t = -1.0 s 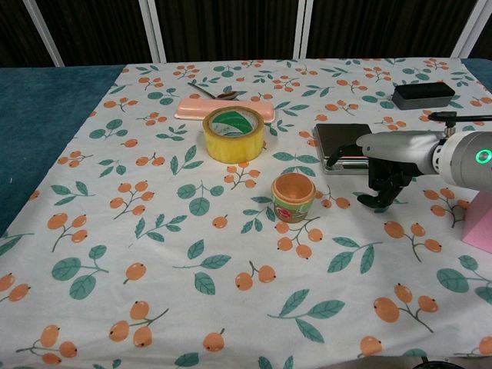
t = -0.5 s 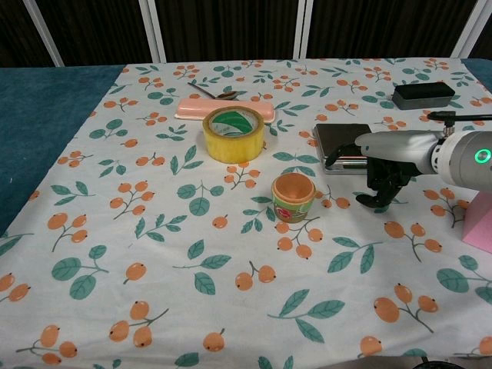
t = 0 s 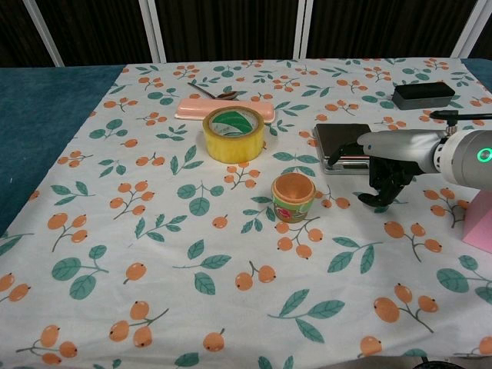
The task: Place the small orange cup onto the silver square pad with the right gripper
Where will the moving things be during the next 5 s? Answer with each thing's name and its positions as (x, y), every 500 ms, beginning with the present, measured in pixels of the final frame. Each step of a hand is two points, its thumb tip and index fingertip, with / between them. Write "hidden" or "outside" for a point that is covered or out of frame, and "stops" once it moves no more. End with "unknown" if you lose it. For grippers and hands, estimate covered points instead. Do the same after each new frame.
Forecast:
small orange cup with green floral band: (293, 198) (293, 198) (293, 198) (293, 198) (293, 198) (293, 198) (294, 201) (296, 182) (344, 132) (345, 129) (346, 128)
five-fingered robot hand: (358, 197)/(329, 165) (358, 199)/(328, 166) (357, 198)/(328, 165) (354, 193)/(326, 156) (348, 198)/(315, 141) (316, 218)/(274, 152) (293, 225)/(258, 171) (289, 200)/(273, 171) (335, 145)/(324, 120) (336, 139)/(324, 111) (345, 129)/(331, 71)

